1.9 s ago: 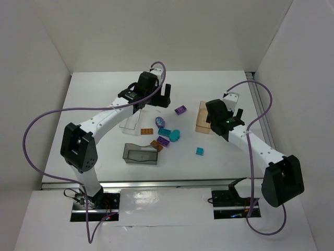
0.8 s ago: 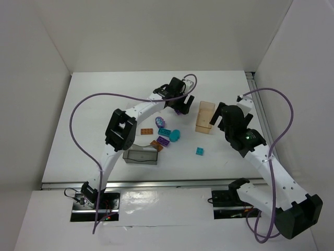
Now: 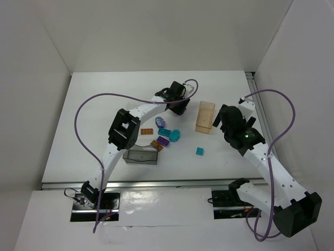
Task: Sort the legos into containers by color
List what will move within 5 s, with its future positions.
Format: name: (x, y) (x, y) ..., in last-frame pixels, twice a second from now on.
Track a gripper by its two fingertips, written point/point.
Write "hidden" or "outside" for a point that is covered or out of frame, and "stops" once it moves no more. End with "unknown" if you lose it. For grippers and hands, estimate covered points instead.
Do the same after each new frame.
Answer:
purple rectangular brick: (181, 110) (182, 109) (202, 105) (204, 120) (204, 124) (204, 124) (204, 124) (204, 124) (207, 125) stops
purple oval printed brick: (160, 122) (160, 122) (160, 122) (160, 122) (160, 122) (160, 122) (167, 117) (197, 117) (206, 112) stops
robot's left gripper: (176, 109)/(182, 113) (179, 110)/(183, 112) (199, 107)/(203, 108) (198, 108)/(209, 112) (152, 109)/(168, 107) (150, 124)/(163, 122) (162, 119)/(169, 118) (196, 114)/(205, 115) (186, 113)/(202, 115) (159, 112)/(176, 113) (141, 109)/(159, 108)
robot's right gripper: (221, 120)/(238, 128) (223, 118)/(241, 126) (227, 116)/(246, 125) (228, 117)/(246, 126) (224, 118)/(243, 126) (221, 120)/(239, 128) (220, 121)/(239, 128) (226, 121)/(244, 129) (225, 121)/(244, 129) (203, 148)/(219, 154) (194, 150)/(206, 153)

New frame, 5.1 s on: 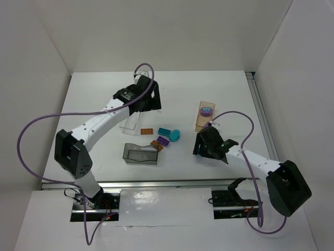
small teal square brick: hidden hidden hidden hidden (138, 155) (137, 154) (137, 154) (137, 154) (137, 154) (131, 155) (130, 155)
teal oval printed brick: (175, 135) (175, 135) (175, 135) (175, 135) (175, 135) (175, 135) hidden hidden hidden (151, 155) (151, 155)
robot's left gripper: (139, 108)/(157, 106) (130, 100)/(148, 97) (118, 95)/(136, 91) (91, 95)/(108, 86) (94, 98)/(111, 89) (98, 100)/(115, 92) (99, 101)/(116, 93) (100, 102)/(116, 93) (96, 102)/(113, 93) stops
robot's right gripper: (194, 151)/(205, 154) (195, 150)/(202, 152) (160, 140)/(167, 140) (136, 150)/(145, 146) (148, 134)/(164, 132) (165, 132)/(180, 133) (172, 137)/(185, 138) (174, 136)/(182, 137) (140, 144)/(149, 142) (136, 146)/(152, 142) (153, 125)/(170, 125)

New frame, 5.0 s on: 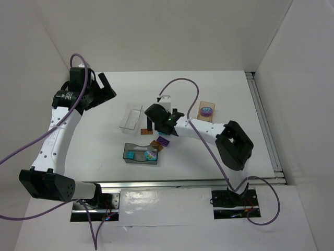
teal rectangular brick: (165, 131) hidden hidden hidden (140, 155) stops
orange flat brick: (147, 131) (147, 131) (147, 131) hidden (147, 131) (147, 131) (147, 128) (147, 124) (149, 121) (145, 121) hidden
robot's right gripper: (153, 125)/(170, 125) (157, 130)/(173, 129) (163, 129)/(168, 129) (148, 127)/(153, 127) (131, 153)/(144, 148) (141, 131)/(155, 128) (143, 136)/(156, 129) (151, 126)/(161, 121) (145, 126)/(157, 119) (138, 125)/(152, 120) (145, 121)/(156, 120)

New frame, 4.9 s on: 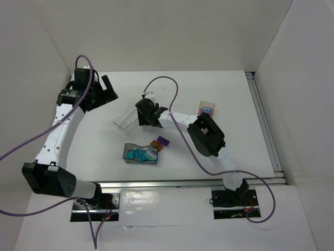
orange flat brick: hidden hidden (129, 139) (129, 139) (129, 139) (129, 139) (130, 139) (130, 139) (135, 123) (131, 120) (127, 121)
robot's left gripper: (98, 104)/(115, 97) (99, 105)/(116, 97) (97, 104)/(114, 97) (97, 109)/(114, 102) (122, 139)/(135, 132) (125, 142)/(136, 133) (126, 142)/(134, 136) (128, 141)/(132, 138) (133, 123)/(138, 120) (126, 113)/(130, 110) (126, 117)/(138, 111)
robot's right gripper: (143, 121)/(154, 119) (150, 121)/(161, 119) (131, 108)/(138, 106) (139, 124)/(154, 120) (147, 125)/(163, 122) (155, 121)/(171, 119) (159, 123)/(176, 121) (161, 123)/(178, 121) (164, 123)/(180, 122) (165, 124)/(181, 122) (166, 124)/(183, 123)

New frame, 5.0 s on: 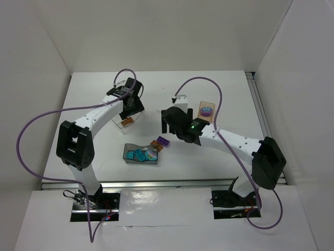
small teal square brick: (130, 155) (130, 155) (130, 155) (130, 155) (130, 155) (130, 155) (130, 155) (130, 155) (130, 155) (124, 155) (120, 156)
teal oval printed brick: (151, 155) (151, 155) (151, 155) (151, 155) (151, 155) (151, 155) (151, 155) (151, 155) (151, 155) (145, 155) (141, 154)
teal rectangular brick: (140, 155) (140, 155) (140, 155) (140, 155) (140, 155) (140, 155) (140, 155) (140, 155) (140, 155) (134, 155) (130, 155)
purple rectangular brick: (163, 141) (163, 141) (163, 141) (163, 141) (172, 130) (188, 118) (202, 116) hidden (202, 119) stops
dark gray plastic container: (140, 154) (140, 154) (140, 154) (140, 154) (140, 154) (140, 154) (140, 154) (140, 154) (140, 154) (134, 154) (130, 154)
robot's left gripper: (128, 117)/(140, 112) (149, 134)/(164, 135) (153, 139)/(168, 145) (157, 138)/(168, 144) (162, 129)/(172, 134) (185, 115)/(195, 118) (195, 115)/(208, 117) (168, 111)/(184, 113) (126, 104)/(143, 101) (123, 109)/(140, 106) (122, 111)/(139, 108)
robot's right gripper: (166, 124)/(183, 123) (179, 130)/(196, 130) (188, 132)/(205, 134) (189, 133)/(207, 135) (194, 132)/(212, 134) (206, 127)/(224, 133) (208, 131)/(225, 136) (189, 137)/(206, 137) (163, 150)/(177, 145) (150, 151)/(163, 144) (157, 147)/(162, 144)

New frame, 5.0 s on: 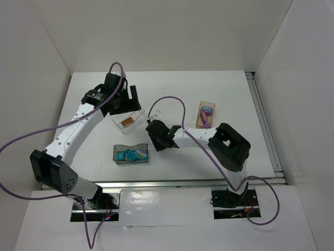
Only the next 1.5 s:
robot's left gripper: (122, 111)/(139, 108) (107, 104)/(123, 98) (85, 108)/(99, 98) (87, 110)/(101, 99)
robot's right gripper: (158, 147)/(162, 144) (146, 125)/(151, 123) (128, 116)/(136, 112) (138, 110)/(155, 105)

